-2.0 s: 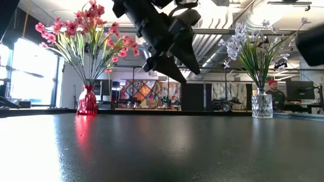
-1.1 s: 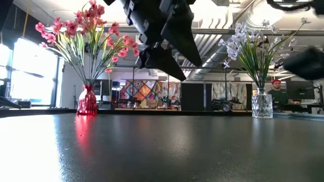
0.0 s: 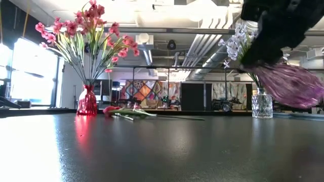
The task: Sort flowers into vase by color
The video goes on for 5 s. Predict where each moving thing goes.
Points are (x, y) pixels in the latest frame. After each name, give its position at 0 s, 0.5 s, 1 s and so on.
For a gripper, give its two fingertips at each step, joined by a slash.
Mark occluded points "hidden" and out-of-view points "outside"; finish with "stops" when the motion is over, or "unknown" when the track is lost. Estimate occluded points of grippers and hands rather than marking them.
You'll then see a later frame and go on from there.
purple glass vase: (289, 84) (267, 86) (242, 90) (225, 96) (225, 96) (225, 96) (225, 96) (227, 96) (229, 96) stops
red flower with green stem: (136, 113) (135, 114) (135, 114) (135, 114) (135, 114) (135, 114) (135, 114) (145, 87) (157, 54) hidden hidden
red flower with green stem: (141, 111) (141, 111) (140, 112) (140, 112) (140, 112) (140, 112) (140, 112) (144, 104) (149, 94) (154, 98) (159, 111)
red flower with green stem: (118, 113) (119, 113) (120, 113) (120, 113) (120, 113) (120, 113) (120, 113) (123, 114) (126, 114) stops
left gripper: outside outside (140, 9)/(145, 0) (135, 23)/(142, 12) (125, 42)/(135, 33) (98, 50)/(110, 41) (94, 53)/(104, 47) (102, 53)/(111, 46) (112, 52)/(121, 44) outside outside
right gripper: (241, 62)/(244, 68) (236, 54)/(238, 59) (233, 46)/(232, 54) (212, 50)/(210, 62) (173, 60)/(177, 65) (148, 98)/(153, 100) (153, 114)/(157, 115) (165, 89)/(168, 89) (178, 54)/(181, 54) outside outside

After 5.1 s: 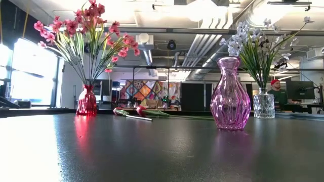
red flower with green stem: hidden hidden hidden hidden (221, 23) (213, 26) (214, 34) (215, 39) stops
right gripper: outside outside outside outside outside outside outside outside (204, 17)/(208, 15) (185, 58)/(189, 60) (173, 95)/(177, 99)

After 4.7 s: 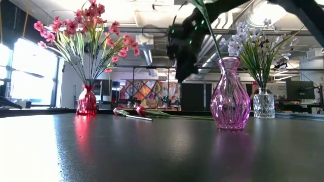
red flower with green stem: (159, 114) (159, 114) (159, 114) (159, 114) (167, 78) (186, 32) (228, 12) hidden (228, 10) hidden (228, 28)
right gripper: (176, 79)/(180, 83) (171, 106)/(175, 109) (167, 114)/(171, 115) (168, 117)/(171, 117) (173, 80)/(176, 80) (180, 37)/(183, 37) outside outside outside outside outside

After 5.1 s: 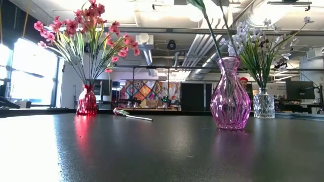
red flower with green stem: (228, 28) (224, 31) (221, 34) (221, 43) stops
left gripper: outside outside outside outside outside outside outside outside (130, 102)/(143, 102) (125, 109)/(137, 109) (125, 114)/(134, 113)

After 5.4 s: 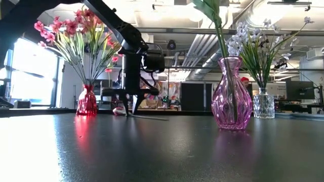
red flower with green stem: (132, 115) (146, 95) (171, 26) (176, 16) (179, 10) hidden hidden hidden (252, 23) (245, 27) (233, 33)
left gripper: (127, 116)/(133, 115) (145, 95)/(149, 93) outside outside outside outside outside outside (180, 15)/(183, 6) (185, 27)/(188, 17) (194, 48)/(198, 35)

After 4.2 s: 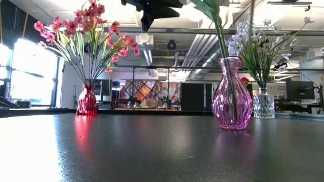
red flower with green stem: (252, 23) (240, 29) (228, 35) (226, 43) stops
left gripper: (180, 15)/(183, 6) (189, 36)/(192, 24) (197, 56)/(202, 42) (196, 43)/(201, 23) outside outside outside outside (109, 9)/(109, 6) (106, 35)/(106, 32) (100, 47)/(101, 44)
right gripper: outside outside outside outside outside outside outside outside (256, 1)/(257, 2) (261, 12)/(261, 15) (258, 28)/(258, 31)

